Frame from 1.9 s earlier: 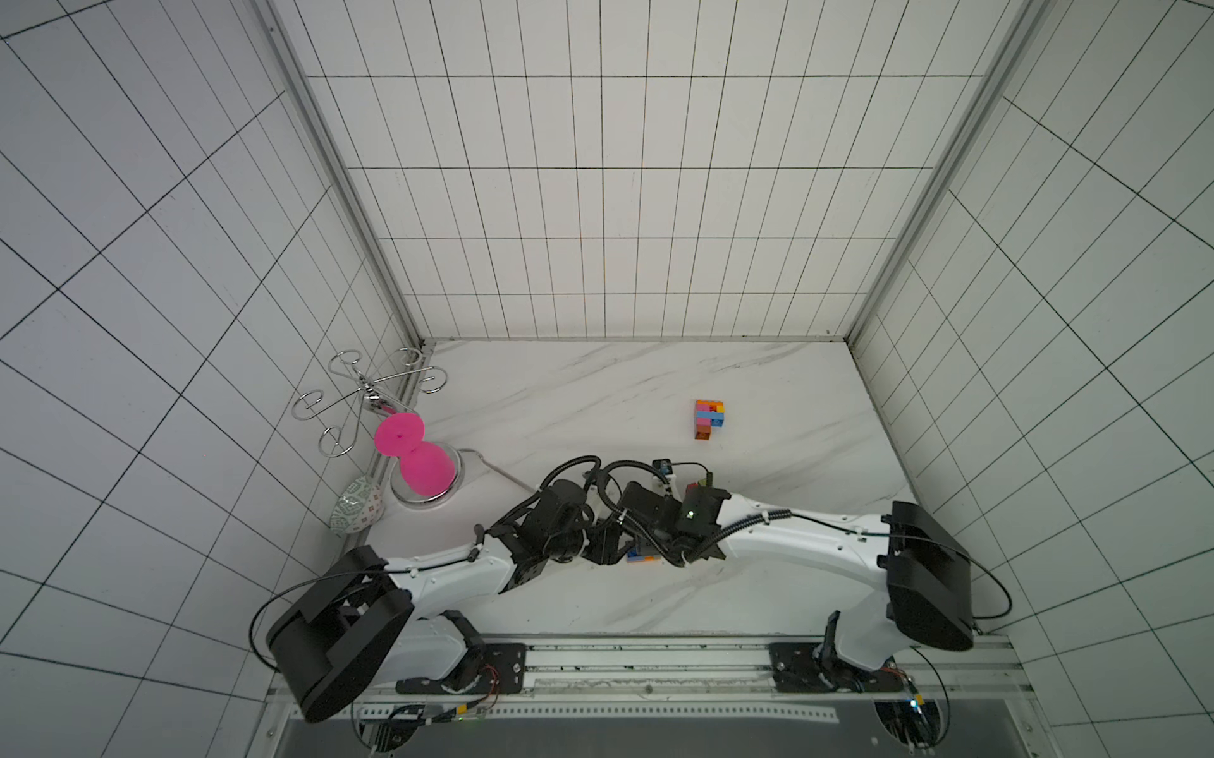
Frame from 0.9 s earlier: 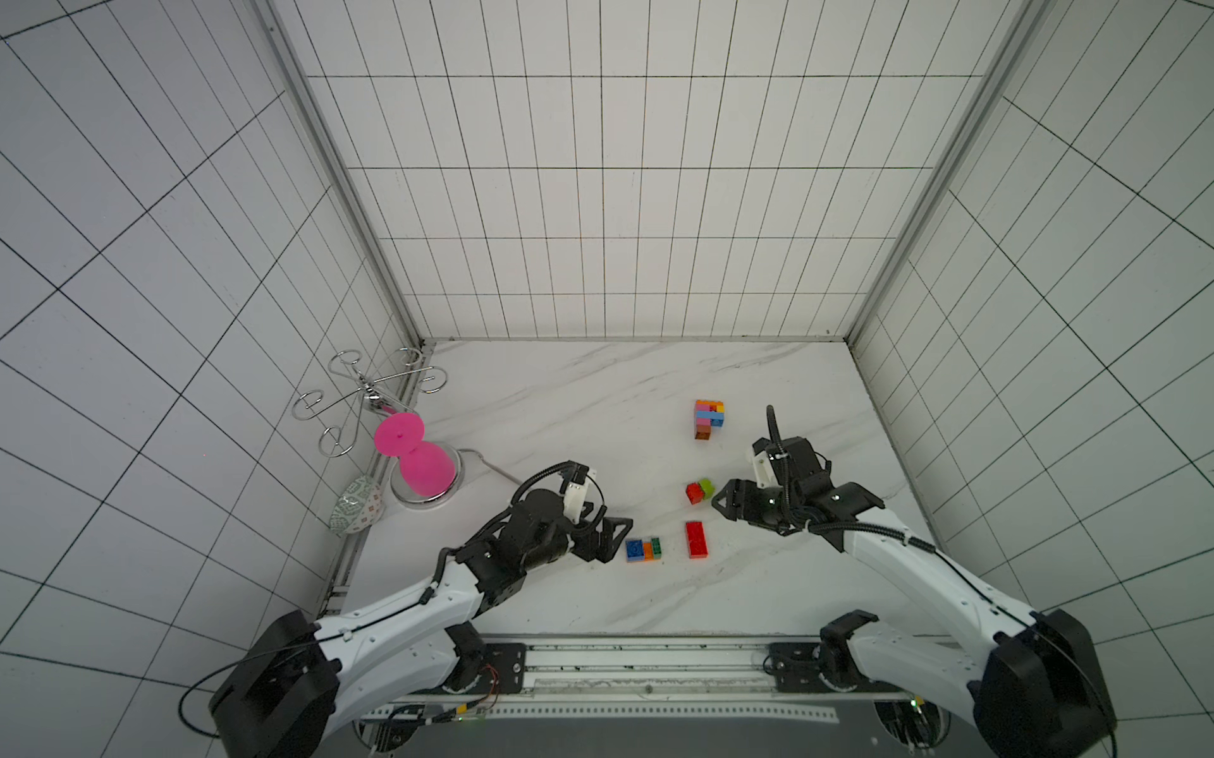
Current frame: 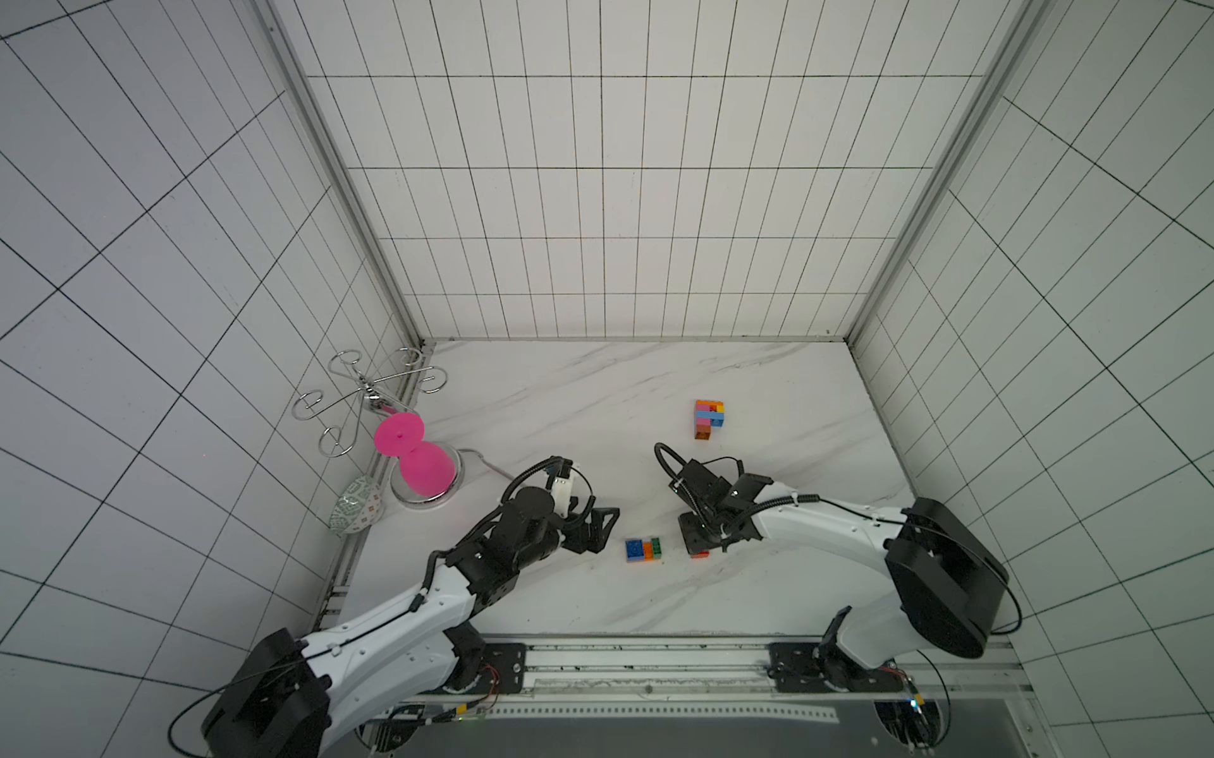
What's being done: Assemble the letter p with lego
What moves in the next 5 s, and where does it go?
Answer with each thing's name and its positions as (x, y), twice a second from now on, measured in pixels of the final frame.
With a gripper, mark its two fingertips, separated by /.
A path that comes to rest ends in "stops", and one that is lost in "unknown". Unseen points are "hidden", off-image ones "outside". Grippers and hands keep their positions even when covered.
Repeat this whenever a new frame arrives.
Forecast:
long red lego brick: (696, 538) (681, 531) (664, 523) (650, 525) (646, 543) stops
robot's left gripper: (579, 501)/(618, 512) (576, 500)/(615, 511) (553, 497)/(592, 501) (529, 487)/(568, 488) (508, 489)/(548, 486) (507, 491)/(548, 488) (507, 490)/(548, 488) (507, 490)/(548, 488) (507, 490)/(548, 488) (518, 494)/(558, 492) (568, 506)/(606, 514)
robot's right gripper: (686, 539)/(710, 533) (693, 537)/(708, 533) (663, 514)/(675, 504) (651, 542)/(652, 525) (647, 557)/(644, 541) (643, 555)/(639, 539) (638, 558)/(634, 542) (640, 561)/(636, 545) (638, 560)/(635, 541) (647, 533)/(660, 481) (711, 471)/(754, 468)

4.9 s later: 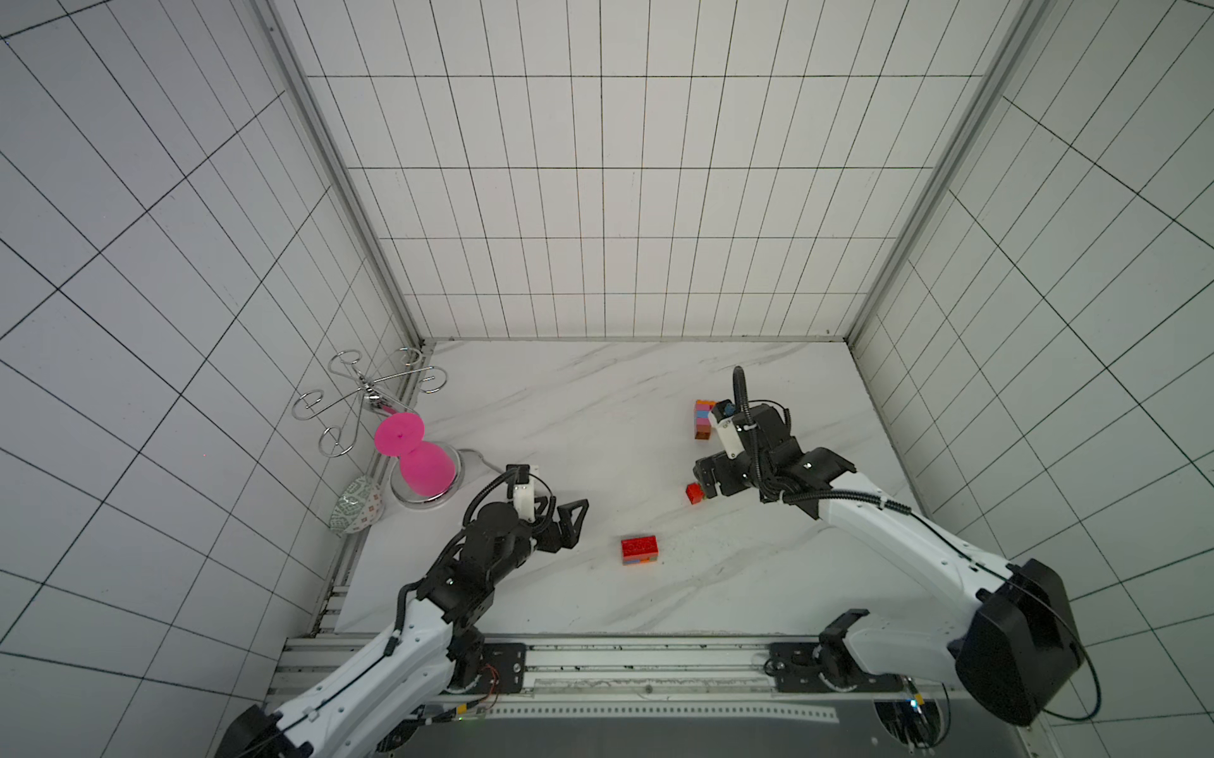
small red lego brick: (694, 493) (694, 493) hidden hidden hidden hidden hidden (649, 512) stops
robot's left gripper: (550, 500)/(588, 504) (656, 494)/(692, 520) (686, 487)/(706, 511) (688, 493)/(701, 510) (693, 488)/(707, 507) (681, 494)/(691, 505) (656, 514)/(667, 524) (645, 507)/(665, 529) (649, 499)/(677, 523) (580, 458)/(616, 460) (544, 468)/(583, 467)
robot's right gripper: (696, 471)/(739, 456) (733, 472)/(772, 487) (742, 466)/(778, 483) (742, 467)/(777, 484) (741, 468)/(776, 485) (741, 471)/(776, 487) (739, 473)/(774, 488) (736, 477)/(770, 493) (731, 478)/(761, 490) (680, 511)/(700, 508) (648, 502)/(658, 499)

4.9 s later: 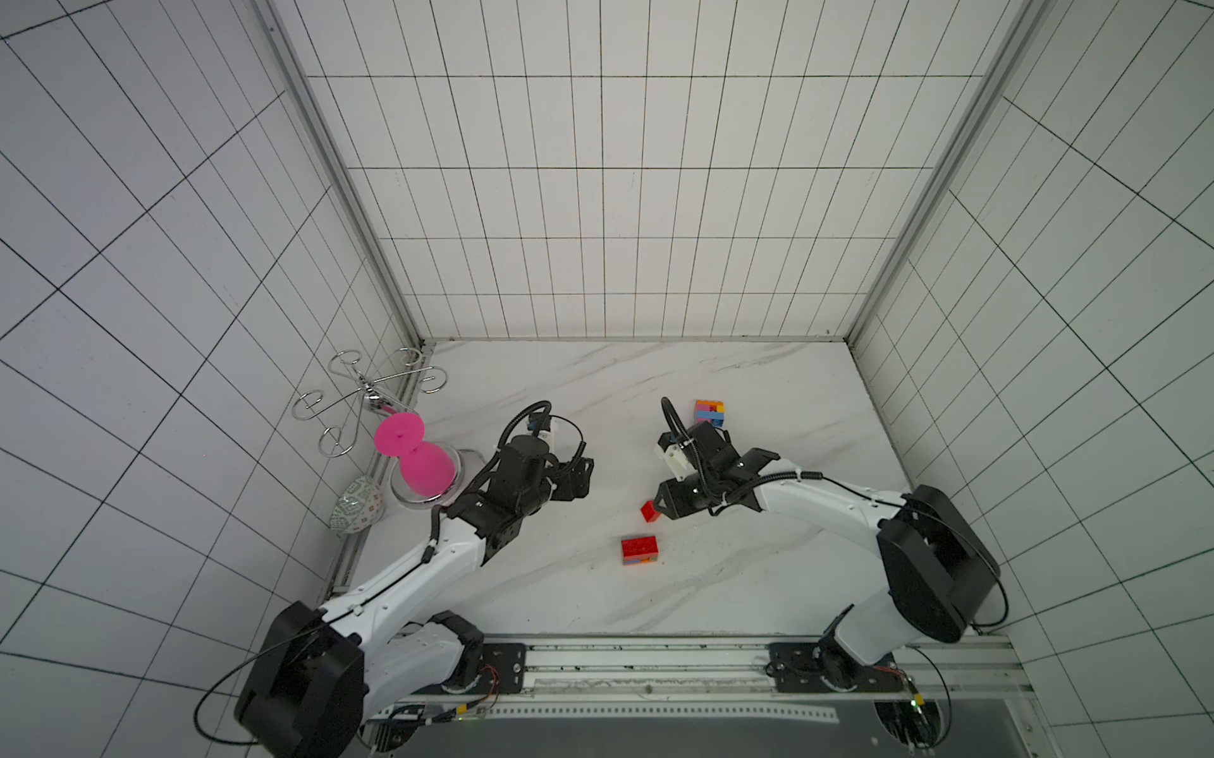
robot's left gripper: (554, 463)/(592, 464) (542, 464)/(581, 463) (542, 464)/(582, 462) (529, 468)/(571, 462) (527, 467)/(570, 460) (525, 465)/(567, 457) (513, 464)/(555, 455) stops
robot's right gripper: (653, 507)/(667, 502) (654, 504)/(663, 501) (658, 495)/(681, 487) (646, 512)/(675, 498) (652, 511)/(671, 502) (660, 506)/(674, 500) (635, 536)/(651, 532) (621, 545)/(637, 542) stops

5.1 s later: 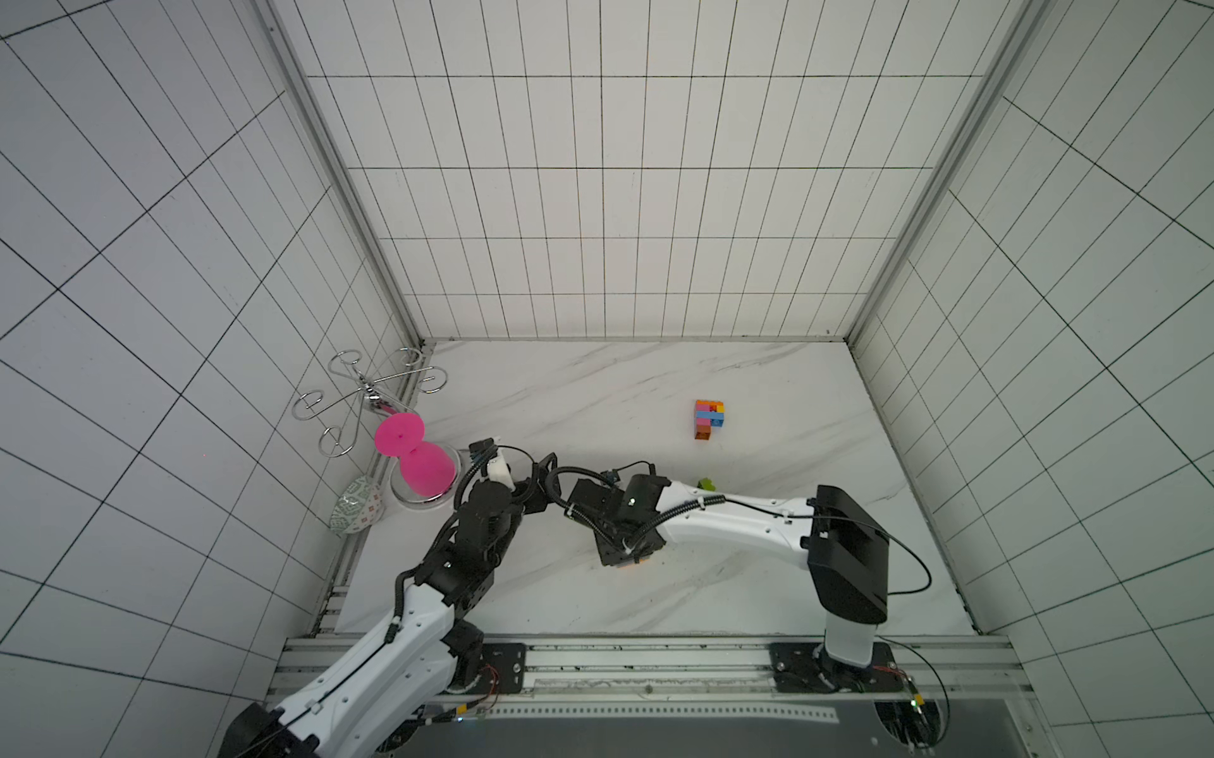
lime green lego brick: (706, 487) hidden hidden (688, 472) (618, 426) (539, 413) hidden hidden (541, 421) hidden hidden
robot's left gripper: (511, 466)/(553, 457) (524, 465)/(565, 459) (578, 477)/(616, 481) (602, 478)/(640, 491) (596, 476)/(636, 488) (529, 462)/(573, 457) (536, 419)/(580, 411) (533, 411)/(568, 396) (527, 428)/(558, 411) (537, 423)/(569, 410) (547, 425)/(577, 419)
robot's right gripper: (615, 551)/(631, 547) (622, 538)/(660, 525) (702, 486)/(733, 483) (701, 486)/(719, 483) (693, 476)/(701, 475) (665, 453)/(688, 454) (675, 468)/(710, 468) (684, 481)/(717, 480) stops

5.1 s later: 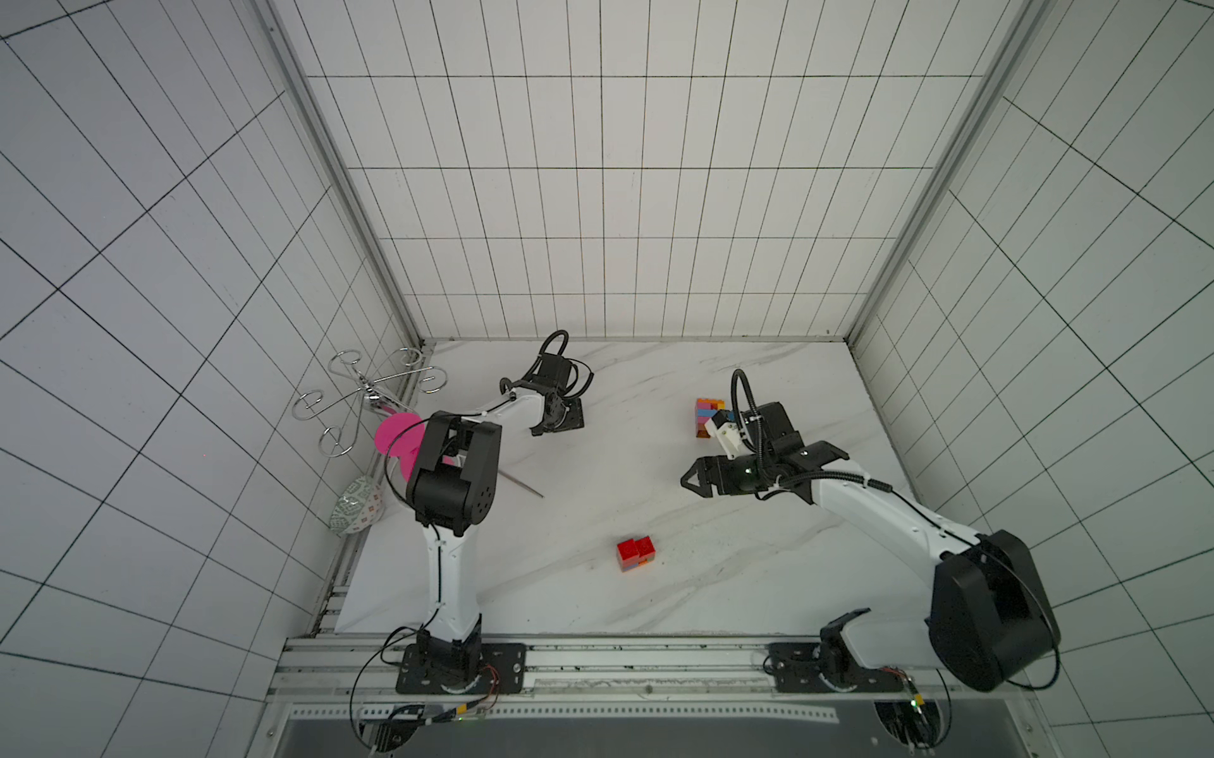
lime green lego brick: hidden hidden hidden (569, 434) hidden hidden (673, 466) (672, 466) (671, 466) (677, 476) hidden
robot's left gripper: (549, 424)/(578, 420) (552, 414)/(568, 412) (558, 424)/(572, 423) (562, 416)/(593, 418) (561, 434)/(582, 435) (575, 433)/(587, 435) (649, 448)/(660, 457) (674, 464)/(683, 476) (673, 468)/(683, 481) (667, 461)/(687, 487) (561, 450)/(606, 460)
robot's right gripper: (682, 482)/(712, 480) (682, 482)/(712, 480) (680, 483)/(711, 482) (680, 484)/(714, 488) (679, 490)/(713, 494) (679, 491)/(714, 497) (693, 442)/(722, 454) (687, 451)/(703, 460) (666, 471)/(677, 477) (666, 471)/(673, 474) (652, 508)/(664, 506)

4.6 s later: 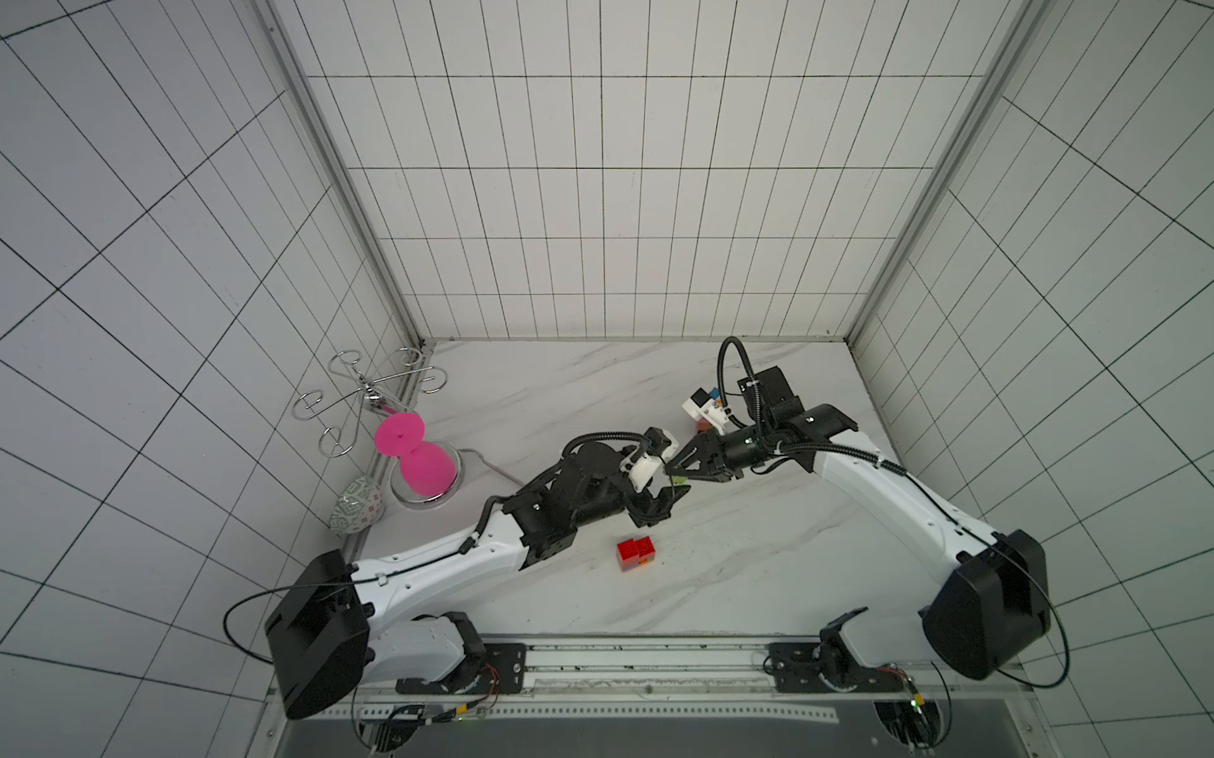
robot's left gripper: (664, 458)/(687, 487) (556, 454)/(601, 462) (531, 478)/(570, 470) stops
robot's right gripper: (666, 471)/(674, 474) (650, 511)/(662, 508) (629, 544)/(643, 536) (616, 545)/(631, 537) (617, 546)/(632, 538) (615, 547)/(631, 540) (618, 550)/(633, 543) (611, 552)/(627, 545) stops

